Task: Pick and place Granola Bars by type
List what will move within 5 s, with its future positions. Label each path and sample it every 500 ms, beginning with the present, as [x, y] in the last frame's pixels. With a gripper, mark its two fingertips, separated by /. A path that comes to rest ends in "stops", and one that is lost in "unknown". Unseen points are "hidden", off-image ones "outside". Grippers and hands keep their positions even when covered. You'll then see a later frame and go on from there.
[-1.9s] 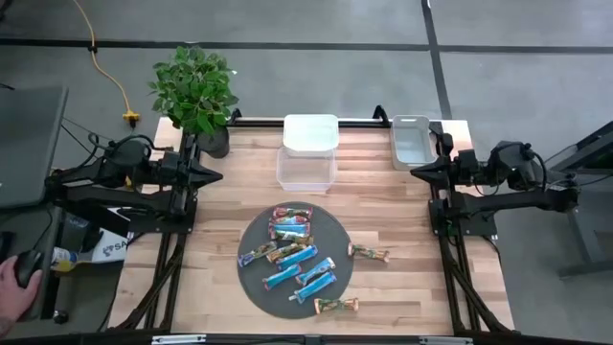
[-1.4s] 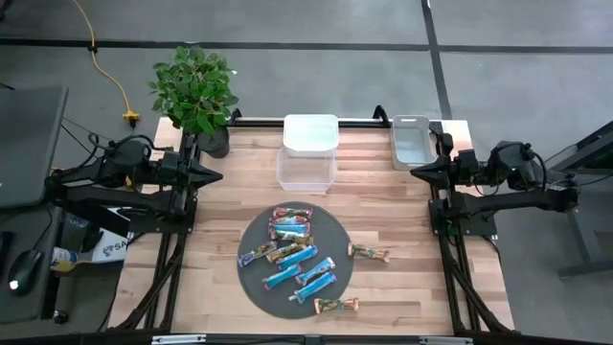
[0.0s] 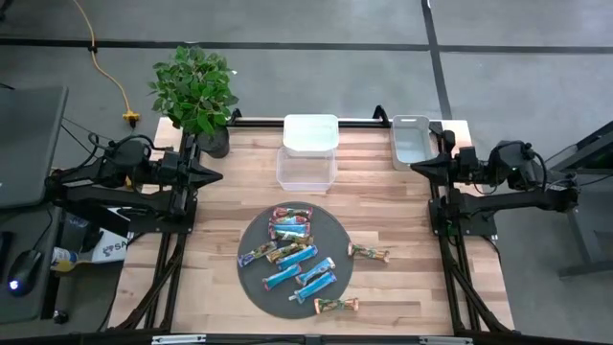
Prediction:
robot's right gripper: [407, 168]/[407, 168] [409, 166]/[409, 166] [395, 169]/[396, 168] [367, 200]/[366, 193] [366, 215]/[368, 207] [377, 244]/[379, 236] [376, 260]/[378, 252] [374, 262]/[377, 251] [370, 258]/[372, 244] stops

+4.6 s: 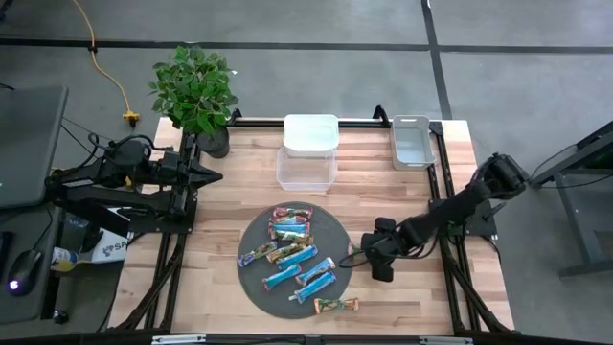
green and orange granola bar: [369, 253] [369, 253] [368, 252] [361, 247] [350, 224] [360, 157] [397, 130] hidden hidden hidden [399, 146]
robot's right gripper: [370, 261]/[371, 247] [370, 259]/[372, 247] [371, 256]/[372, 250] [368, 257]/[368, 254] [344, 236]/[346, 233] [357, 162]/[359, 160] [393, 132]/[397, 132] [408, 133]/[411, 133] [401, 142]/[405, 142] [400, 144]/[403, 144] [396, 144]/[408, 143]

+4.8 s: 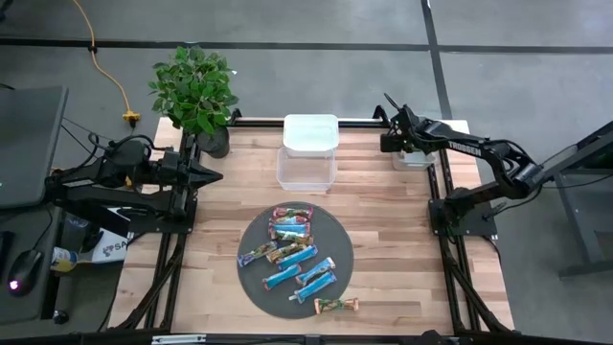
robot's right gripper: [398, 144]/[406, 144] [394, 133]/[407, 132] [369, 141]/[374, 135] [357, 182]/[360, 173] [344, 212]/[345, 201] [337, 247]/[338, 232] [349, 302]/[350, 286] [346, 312]/[346, 298] [342, 310]/[342, 296] stops

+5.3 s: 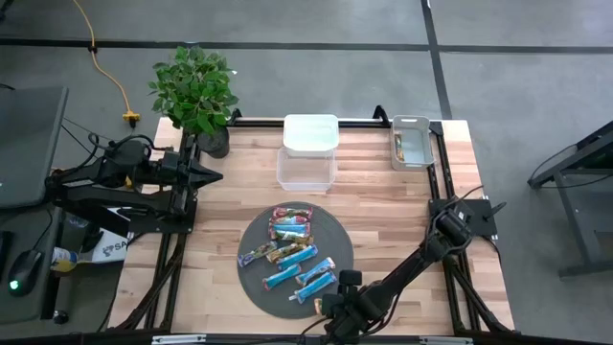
green and orange granola bar: [336, 305] [336, 305] [336, 305] [336, 305] [334, 306] [314, 310] [279, 287] [269, 241] [306, 146] [339, 79] [358, 101]
robot's right gripper: [339, 311]/[340, 298] [338, 310]/[339, 296] [339, 315]/[341, 302] [343, 311]/[344, 303] [342, 312]/[342, 309] [320, 318]/[320, 316] [271, 295]/[271, 291] [265, 234]/[266, 231] [310, 146]/[313, 144] [343, 85]/[346, 84] [347, 72]/[350, 71]

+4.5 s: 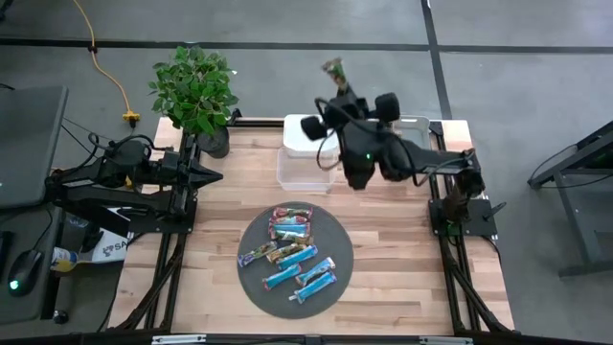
green and orange granola bar: [339, 79] [358, 101] [377, 124] [401, 138] [411, 141] [408, 144] [409, 147] stops
robot's right gripper: [343, 85]/[346, 84] [347, 72]/[350, 71] [377, 118]/[378, 117] [405, 138]/[407, 137] [409, 139]/[411, 139] [408, 141]/[409, 141] [405, 140]/[413, 141] [378, 125]/[387, 125] [339, 163]/[344, 159] [331, 219]/[335, 213] [307, 264]/[310, 257]

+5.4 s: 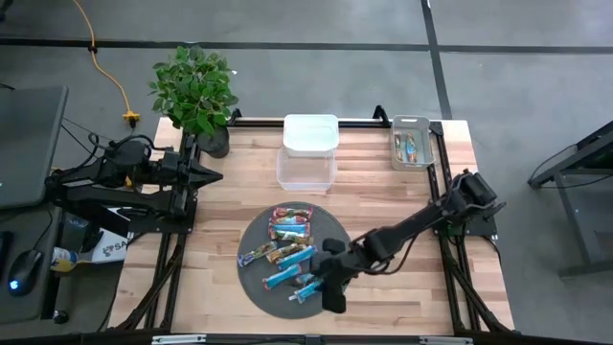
blue granola bar: [313, 287] [313, 287] [313, 287] [313, 287] [313, 288] [312, 288] [311, 288] [306, 284] [289, 261] [262, 224] [280, 179]
light blue granola bar: [315, 271] [315, 271] [315, 271] [315, 271] [315, 271] [315, 271] [314, 272] [311, 272] [302, 264] stops
blue granola bar: [282, 277] [282, 277] [282, 277] [282, 277] [282, 277] [282, 277] [281, 277] [277, 278] [265, 276] stops
robot's right gripper: [315, 290]/[315, 279] [330, 290]/[328, 278] [327, 293]/[323, 279] [322, 295]/[319, 281] [319, 295]/[317, 281] [319, 294]/[317, 280] [319, 291]/[317, 281] [312, 287]/[312, 284] [289, 265]/[289, 263] [262, 225]/[262, 223] [283, 180]/[283, 179]

